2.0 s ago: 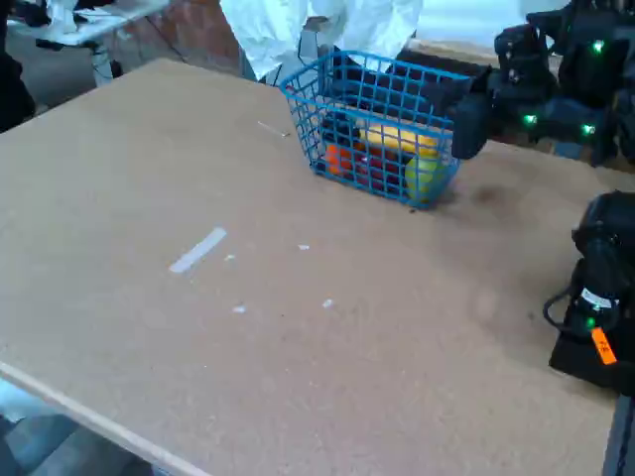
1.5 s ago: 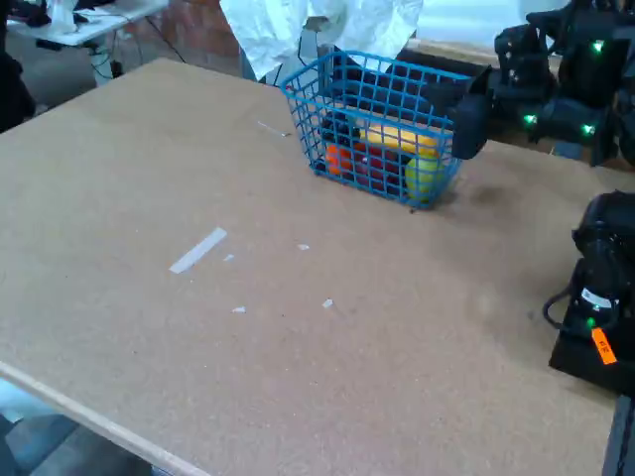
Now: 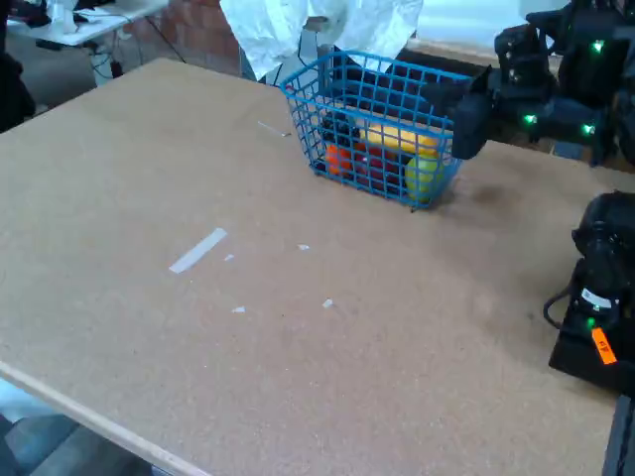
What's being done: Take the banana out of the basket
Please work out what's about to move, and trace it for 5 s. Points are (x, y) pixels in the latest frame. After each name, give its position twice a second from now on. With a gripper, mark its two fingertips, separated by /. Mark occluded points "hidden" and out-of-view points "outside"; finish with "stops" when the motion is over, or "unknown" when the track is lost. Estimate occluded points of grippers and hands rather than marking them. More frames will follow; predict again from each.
gripper: (420, 89)/(420, 89) (420, 89)/(420, 89) (425, 53)/(425, 53) outside outside (424, 8)/(424, 8) (424, 55)/(424, 55) (404, 87)/(409, 83) (391, 99)/(417, 81) (389, 132)/(411, 114) (390, 137)/(408, 116)

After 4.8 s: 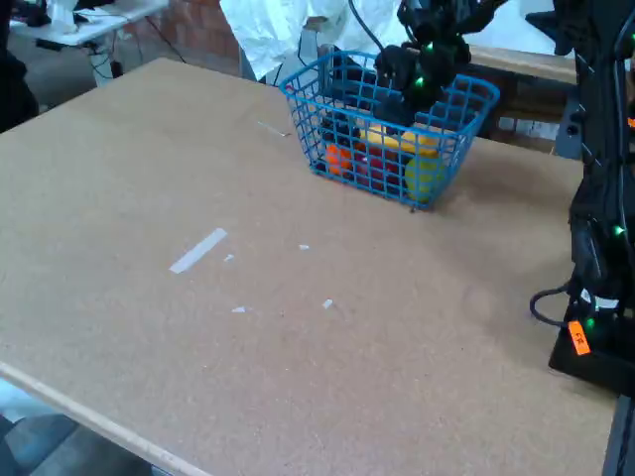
yellow banana: (399, 139) (399, 139) (399, 140) (400, 125) (398, 66) (398, 13) (352, 3) (299, 20) (273, 89) (263, 144) (259, 194)
gripper: (389, 136)/(408, 116) (390, 145)/(409, 125) (390, 155)/(406, 138) (390, 140)/(401, 128) (386, 86)/(399, 73) outside (332, 1)/outside (287, 29)/(291, 11) (270, 108)/(271, 92) (265, 164)/(264, 148) (266, 210)/(261, 195)

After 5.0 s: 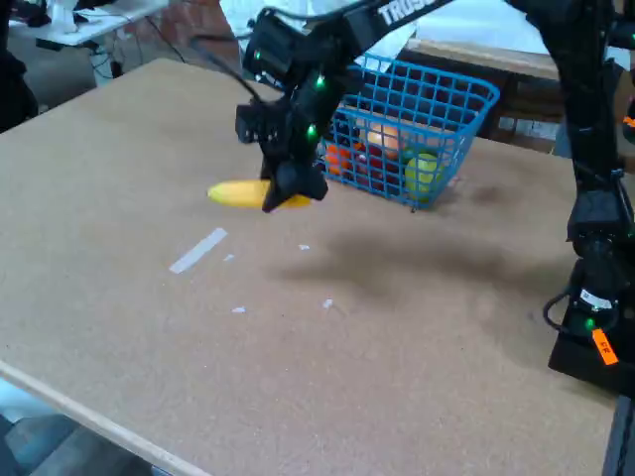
yellow banana: (259, 194) (269, 246) (256, 234) (247, 226) (242, 226) (239, 235) (240, 257) stops
gripper: (266, 210)/(261, 195) (276, 260)/(270, 245) (259, 247)/(254, 231) (254, 242)/(249, 225) (245, 241)/(240, 224) (245, 242)/(241, 225) (244, 246)/(241, 222) (236, 241)/(233, 215) (231, 237)/(228, 210) stops

